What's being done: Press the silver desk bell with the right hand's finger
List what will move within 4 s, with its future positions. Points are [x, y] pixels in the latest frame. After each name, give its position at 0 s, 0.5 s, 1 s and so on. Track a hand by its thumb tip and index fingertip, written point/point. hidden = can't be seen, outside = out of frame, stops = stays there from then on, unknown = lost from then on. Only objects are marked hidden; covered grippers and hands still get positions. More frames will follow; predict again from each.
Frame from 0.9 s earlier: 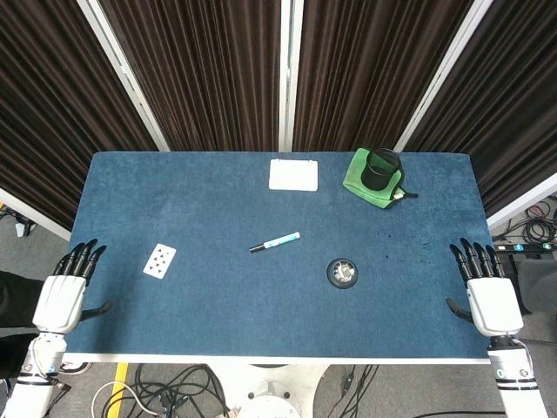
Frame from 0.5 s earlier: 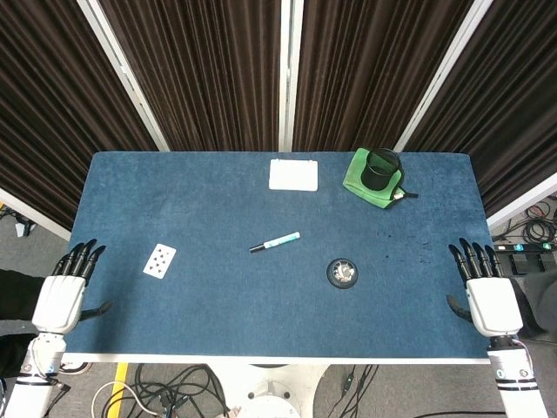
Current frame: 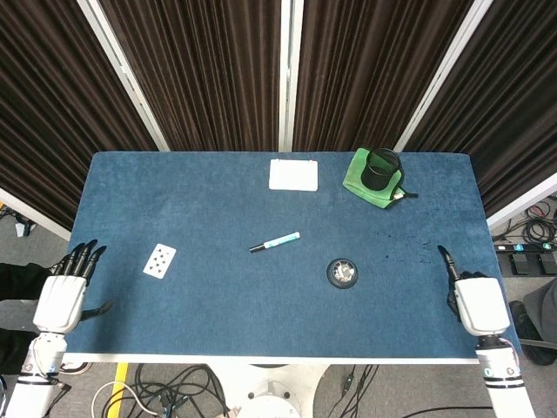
left robot hand: [112, 303]/[105, 247] [105, 302]/[98, 246] [97, 302]/[89, 246] [92, 302]/[82, 246] [92, 302]/[82, 246] [93, 302]/[83, 246] [94, 302]/[84, 246] [99, 303]/[91, 247] [104, 304]/[97, 248]
right robot hand: [453, 293]/[440, 246] [397, 299]/[374, 265] [378, 297]/[355, 265] [367, 296]/[343, 265] [367, 297]/[343, 265] [369, 299]/[346, 267] [373, 296]/[349, 263] [425, 289]/[406, 247] [465, 288]/[464, 238]

